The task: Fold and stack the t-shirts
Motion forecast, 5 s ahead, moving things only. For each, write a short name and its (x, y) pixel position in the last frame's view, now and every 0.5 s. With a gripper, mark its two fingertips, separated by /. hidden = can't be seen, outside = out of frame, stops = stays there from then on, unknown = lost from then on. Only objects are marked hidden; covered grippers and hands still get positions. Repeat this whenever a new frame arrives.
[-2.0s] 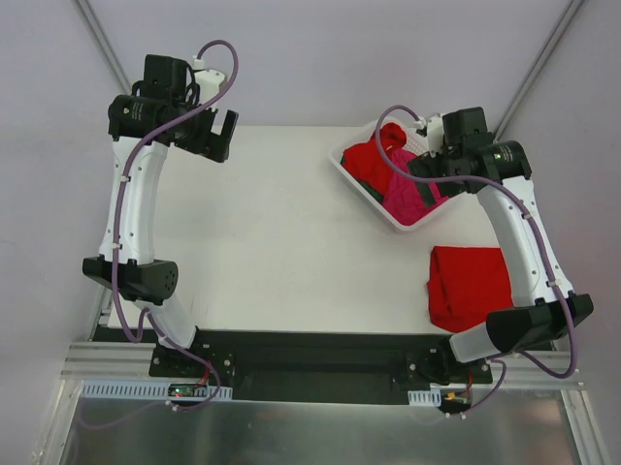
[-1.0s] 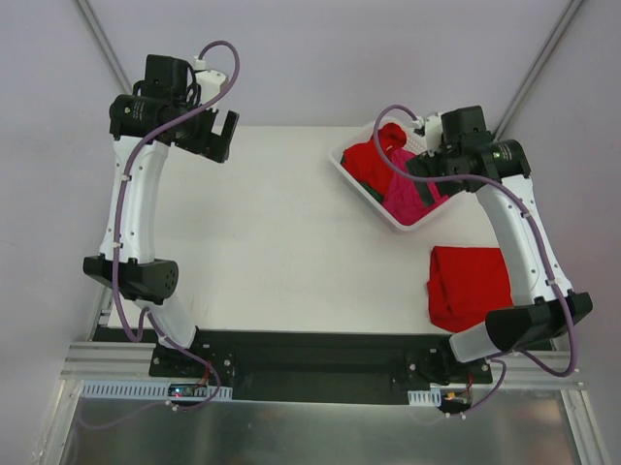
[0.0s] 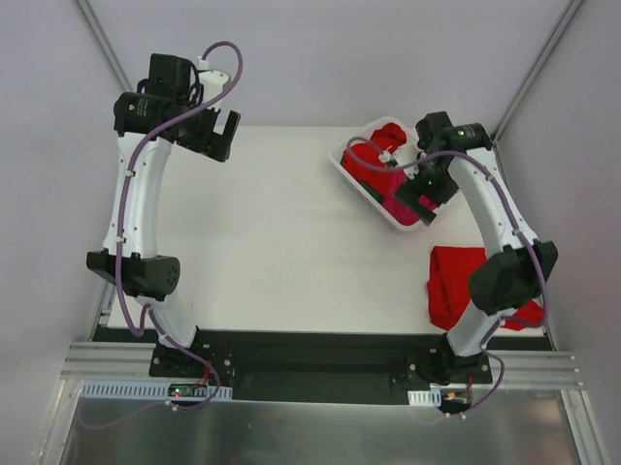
white plastic basket: (398, 173) (398, 173) (398, 173) (398, 173) (398, 173) (398, 173) (398, 173) (398, 173) (396, 173) (386, 174) (354, 174)
pink t-shirt: (415, 189) (415, 189) (415, 189) (415, 189) (415, 189) (415, 189) (415, 189) (415, 189) (415, 187) (408, 182) (380, 168)
crumpled red t-shirt: (374, 159) (374, 159) (374, 159) (374, 159) (374, 159) (374, 159) (374, 159) (374, 159) (371, 159) (358, 163) (328, 172)
dark green t-shirt: (425, 182) (425, 182) (425, 182) (425, 182) (425, 182) (425, 182) (425, 182) (425, 182) (424, 179) (415, 172) (381, 156)
robot's left gripper: (192, 139)/(229, 154) (187, 139)/(224, 156) (180, 139)/(217, 158) (174, 143)/(212, 162) (171, 145)/(209, 165) (168, 154)/(206, 174) stops
robot's right gripper: (427, 223)/(449, 197) (431, 219)/(454, 198) (446, 217)/(443, 184) (399, 200)/(408, 168) (381, 231)/(395, 205) (372, 235)/(390, 214) (370, 219)/(387, 203) (376, 217)/(385, 209) (381, 215)/(384, 212) (394, 223)/(395, 218) (391, 207)/(390, 203)

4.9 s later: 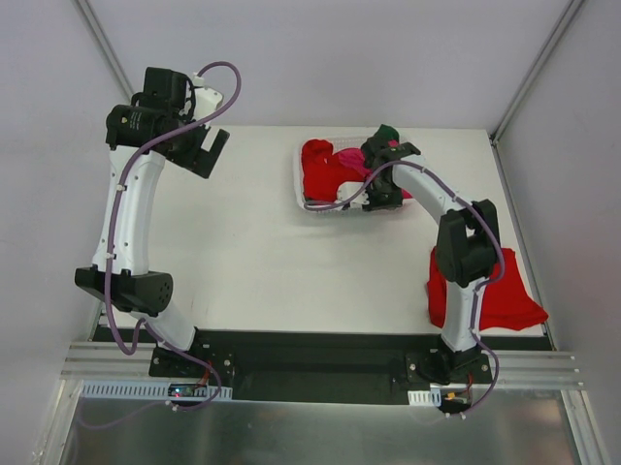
white plastic basket: (353, 174) (358, 172) (399, 153) (416, 145) (438, 141) (448, 139) stops
pink t-shirt: (379, 169) (383, 165) (421, 151) (438, 143) (460, 140) (469, 139) stops
crumpled red t-shirt: (328, 172) (331, 171) (371, 149) (390, 141) (411, 137) (420, 136) stops
dark green t-shirt: (380, 157) (382, 153) (424, 139) (440, 131) (460, 129) (469, 128) stops
robot's right gripper: (392, 209)/(391, 205) (398, 204)/(397, 201) (436, 189)/(435, 185) (456, 174)/(456, 170) (475, 176)/(475, 171) (484, 186)/(483, 163) (447, 175)/(449, 143) (412, 186)/(414, 158) (411, 186)/(411, 172) (413, 185)/(412, 169) (420, 184)/(418, 168)

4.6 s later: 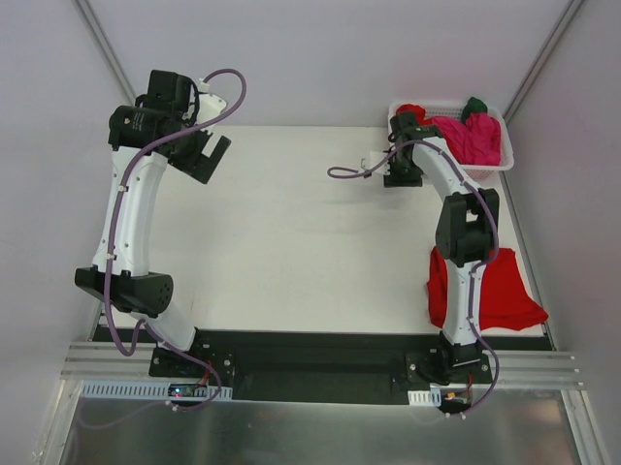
white plastic basket: (451, 139) (451, 138) (450, 137) (452, 138) (453, 139) (453, 139) (457, 140) (465, 142) stops
pink t-shirt: (472, 139) (471, 138) (471, 137) (472, 138) (474, 139) (474, 139) (478, 140) (485, 140) stops
crumpled red t-shirt: (422, 136) (422, 135) (421, 133) (423, 135) (425, 137) (425, 137) (430, 138) (438, 141) stops
robot's right gripper: (414, 185)/(413, 169) (425, 184)/(424, 168) (433, 190)/(431, 174) (435, 193)/(433, 176) (390, 169)/(389, 148) (384, 176)/(381, 158) (399, 171)/(397, 152) (403, 183)/(401, 155) (389, 133)/(402, 101) (486, 125)/(521, 112) (475, 128)/(510, 129)

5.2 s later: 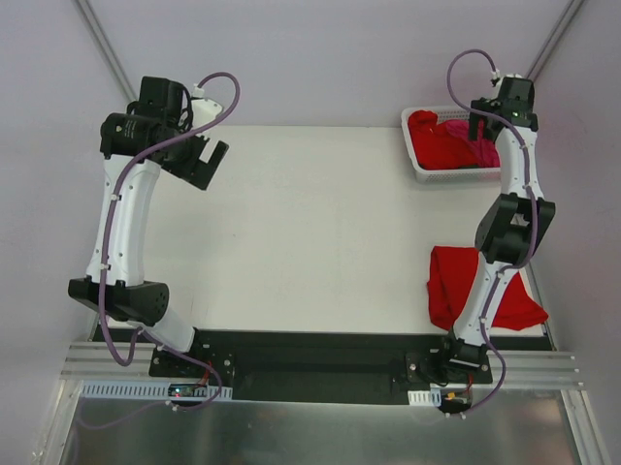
pink t-shirt: (487, 140) (487, 140) (487, 140) (486, 140) (487, 139) (487, 120) (484, 78) (450, 114) (352, 147) (368, 170) (320, 184)
robot's left gripper: (171, 161)/(208, 181) (161, 160)/(200, 181) (166, 158)/(204, 181) (167, 156)/(205, 179) (169, 156)/(207, 180) (176, 153)/(214, 176) (179, 152)/(217, 176) (178, 159)/(215, 183) (173, 160)/(212, 185) (166, 171)/(204, 197) (152, 161)/(193, 184)
robot's right gripper: (478, 136)/(514, 135) (489, 150)/(518, 149) (490, 163)/(515, 162) (492, 163)/(500, 163) (500, 156)/(501, 156) (526, 92)/(527, 92) outside (535, 0)/outside (367, 103)/(368, 102) (373, 81)/(374, 80) (336, 111)/(336, 110)

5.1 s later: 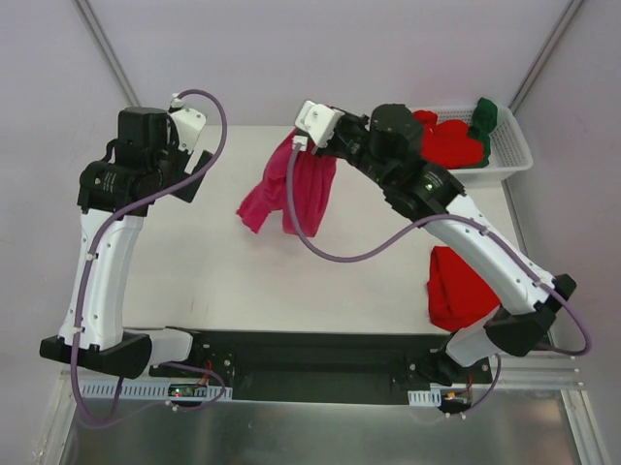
pink t-shirt: (291, 186) (276, 217) (273, 224) (273, 224) (273, 224) (264, 210) (194, 115) (223, 189) (291, 131) (279, 174) (278, 181)
robot's left gripper: (145, 160)/(188, 181) (142, 165)/(185, 186) (194, 194)/(226, 210) (225, 200)/(251, 210) (234, 203)/(252, 211) (236, 168)/(237, 169) (151, 57)/(154, 59) (222, 70)/(223, 72) (242, 64)/(263, 86) (189, 131)/(221, 161) (226, 102)/(253, 127)
robot's right gripper: (316, 113)/(316, 112) (335, 128)/(360, 88) (341, 188)/(358, 149) (378, 196)/(398, 159) (379, 203)/(399, 167) (376, 204)/(395, 168) (362, 197)/(381, 163) (348, 182)/(371, 150) (350, 185)/(372, 153) (349, 185)/(372, 154) (355, 183)/(377, 150)

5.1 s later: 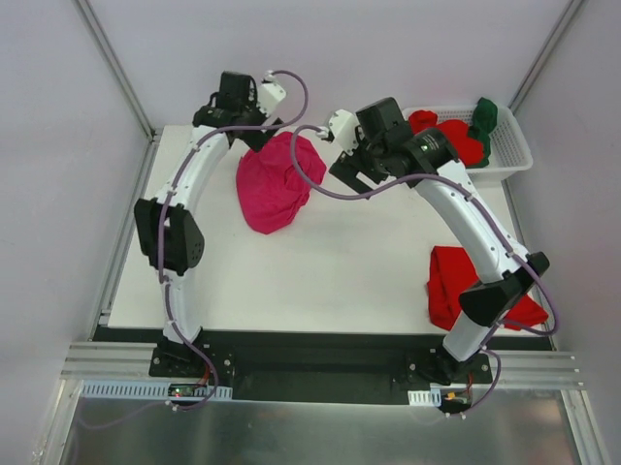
pink t-shirt: (278, 181) (278, 181) (278, 183) (279, 182) (278, 182) (278, 182) (278, 182) (279, 180) (284, 148) (288, 158) (275, 149)
robot's left gripper: (238, 115)/(262, 140) (270, 158)/(289, 179) (278, 167)/(295, 188) (280, 159)/(297, 181) (279, 145)/(295, 169) (279, 146)/(291, 164) (278, 150)/(288, 167) (284, 144)/(284, 145) (267, 48)/(268, 49) (266, 45)/(267, 46) (254, 38)/(256, 39)
robot's right gripper: (359, 184)/(381, 150) (380, 191)/(401, 155) (379, 192)/(399, 156) (379, 192)/(399, 156) (377, 192)/(397, 158) (374, 192)/(393, 157) (374, 192)/(393, 158) (374, 193)/(392, 158) (371, 196)/(390, 162) (327, 133)/(357, 100) (301, 152)/(324, 128)

